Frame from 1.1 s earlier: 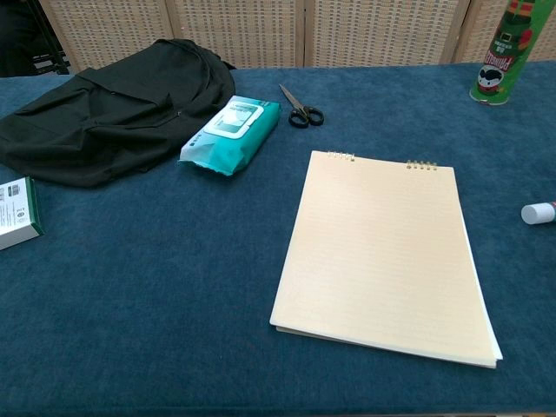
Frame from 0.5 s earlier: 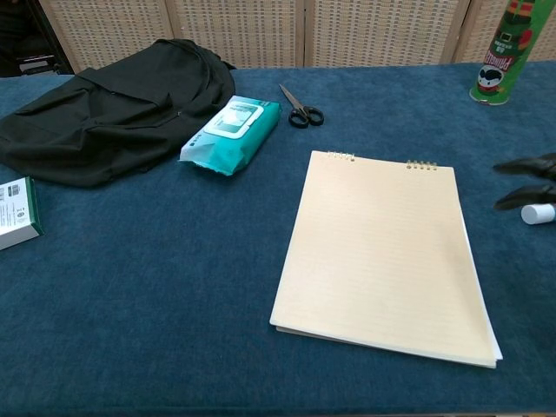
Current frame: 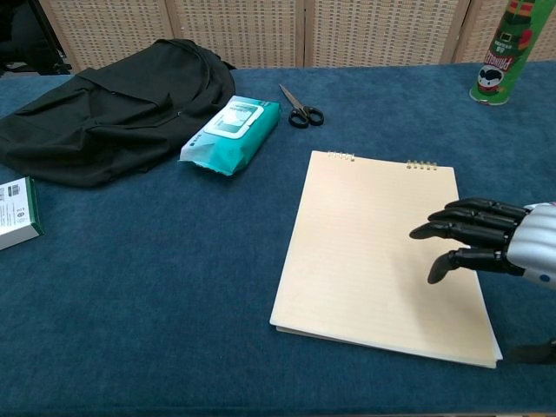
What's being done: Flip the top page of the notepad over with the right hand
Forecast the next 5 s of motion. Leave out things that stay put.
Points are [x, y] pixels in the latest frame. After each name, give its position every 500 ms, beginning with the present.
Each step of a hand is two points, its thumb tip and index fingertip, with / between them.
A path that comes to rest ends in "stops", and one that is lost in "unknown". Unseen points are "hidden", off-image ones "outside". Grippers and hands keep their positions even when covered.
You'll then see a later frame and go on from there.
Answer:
beige spiral notepad: [384, 256] [379, 254] [369, 249] [367, 248] [360, 243] [356, 239] [355, 236] [355, 236] [354, 242] [353, 250] [363, 236]
right robot hand: [507, 354]/[431, 281] [486, 353]/[418, 282] [456, 338]/[395, 269] [447, 308]/[385, 251] [430, 286]/[373, 242] [426, 270]/[369, 242] [422, 263]/[374, 238] [423, 263]/[374, 237] [416, 262]/[377, 244] [402, 230]/[380, 224] [410, 155]/[393, 156]

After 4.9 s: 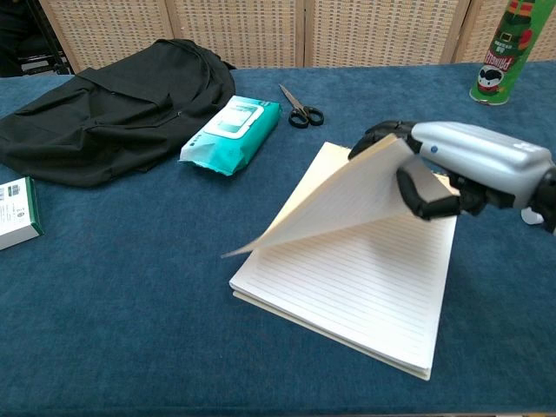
beige spiral notepad: [356, 248] [390, 187] [432, 165] [440, 153] [437, 144] [433, 140] [424, 140] [421, 171] [420, 176] stops
right robot hand: [400, 171]/[382, 170] [450, 93]/[437, 97] [498, 84]/[481, 83] [506, 69]/[489, 65] [496, 41]/[479, 39] [463, 21]/[448, 16] [428, 14]/[414, 5] [402, 18]/[393, 0] [401, 32]/[397, 0] [423, 52]/[429, 0] [511, 81]/[530, 0]

